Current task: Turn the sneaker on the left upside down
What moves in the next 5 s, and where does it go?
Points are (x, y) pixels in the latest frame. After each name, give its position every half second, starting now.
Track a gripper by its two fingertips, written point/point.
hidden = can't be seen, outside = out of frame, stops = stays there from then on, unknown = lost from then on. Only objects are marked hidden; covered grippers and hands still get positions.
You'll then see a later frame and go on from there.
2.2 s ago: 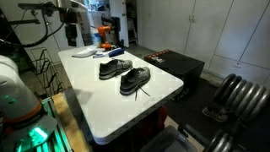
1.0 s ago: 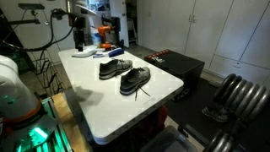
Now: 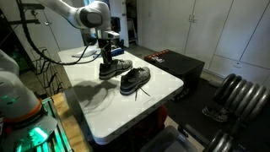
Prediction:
gripper: (109, 67)/(105, 64) (113, 71)/(109, 67) (112, 72)/(110, 71) (109, 70)/(109, 70) (108, 68)/(108, 69) (110, 64)/(110, 66) (111, 64)/(111, 66) (113, 63)/(112, 69) (114, 63)/(113, 67) (117, 62)/(115, 69) (117, 63)/(113, 67)

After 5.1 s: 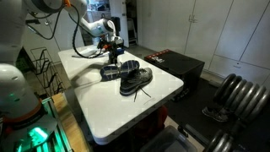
gripper: (116, 63)/(113, 66) (109, 59)/(106, 59) (102, 67)/(97, 66) (102, 67)/(97, 65) (106, 73)/(102, 69) (107, 73)/(103, 67) (107, 72)/(103, 64) (108, 74)/(105, 67) (109, 71)/(106, 66) (108, 71)/(105, 69) (106, 70)/(103, 69)

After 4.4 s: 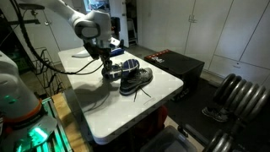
gray sneaker with blue sole: (121, 70) (121, 72) (121, 74) (128, 72) (131, 71) (133, 71) (134, 71) stops
gray sneaker with loose laces: (136, 81) (139, 82) (143, 83) stops
gripper: (108, 71)/(106, 68) (106, 71)/(103, 69) (112, 67)/(108, 68) (119, 65)/(115, 67) (122, 65)/(118, 67) (125, 66)/(121, 68) (125, 68)/(121, 70) (125, 70)/(121, 71) (127, 66)/(118, 70) (124, 58)/(116, 61) (120, 47)/(114, 51)

